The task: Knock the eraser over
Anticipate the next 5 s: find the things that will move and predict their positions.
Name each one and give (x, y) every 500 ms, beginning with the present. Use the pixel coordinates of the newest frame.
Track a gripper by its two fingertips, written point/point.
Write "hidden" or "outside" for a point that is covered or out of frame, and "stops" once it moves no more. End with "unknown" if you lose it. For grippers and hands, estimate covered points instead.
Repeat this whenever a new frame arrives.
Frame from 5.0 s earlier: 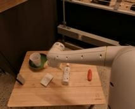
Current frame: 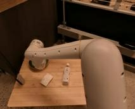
robot gripper with pale yellow fingers: (40, 64)/(42, 65) (40, 65)/(42, 65) (40, 65)/(42, 66) (40, 66)/(41, 67) (39, 66)/(41, 67) (39, 67)/(40, 68) (39, 67)/(40, 68) (37, 68)/(39, 69) (33, 70)/(34, 71) (29, 71)/(30, 72) (26, 74)/(27, 75)

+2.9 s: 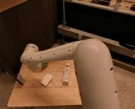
robot gripper with pale yellow fingers: (39, 67)/(40, 68) (38, 67)/(40, 68) (33, 70)/(35, 71) (30, 71)/(31, 72) (26, 73)/(28, 74) (26, 74)/(27, 75) (25, 75)/(27, 75) (25, 75)/(26, 76) (25, 75)/(26, 76) stops

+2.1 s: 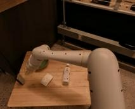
robot gripper with pale yellow fingers: (26, 74)/(27, 75) (25, 74)/(27, 75) (25, 75)/(27, 76) (25, 75)/(26, 76) (25, 76)/(26, 77) (25, 76)/(26, 77) (24, 76)/(26, 77) (24, 77)/(26, 78) (24, 77)/(25, 78) stops

